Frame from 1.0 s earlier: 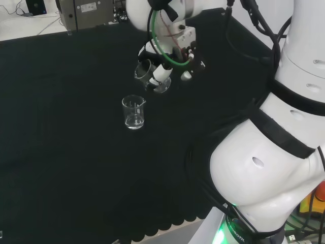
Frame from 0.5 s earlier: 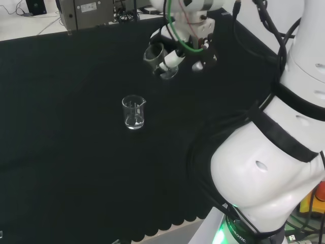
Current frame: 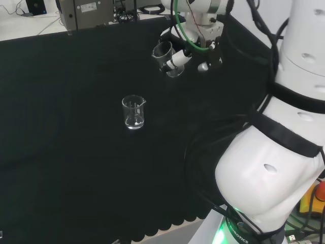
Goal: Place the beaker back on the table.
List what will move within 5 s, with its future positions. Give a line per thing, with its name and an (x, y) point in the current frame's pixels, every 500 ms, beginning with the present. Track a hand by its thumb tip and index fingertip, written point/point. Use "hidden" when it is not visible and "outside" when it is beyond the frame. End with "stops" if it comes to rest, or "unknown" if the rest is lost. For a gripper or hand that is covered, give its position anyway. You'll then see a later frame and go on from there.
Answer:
clear glass beaker: (169, 59) (166, 72) (162, 78) (159, 77) (157, 79) (155, 82) (153, 83) (151, 83) (149, 84) stops
robot hand: (162, 70)/(160, 42) (160, 81)/(159, 55) (156, 85)/(156, 63) (154, 85)/(154, 63) (152, 86)/(152, 64) (150, 88)/(151, 66) (149, 89)/(149, 67) (148, 91)/(146, 67) (147, 90)/(143, 67) (146, 82)/(140, 58) (149, 69)/(144, 42)

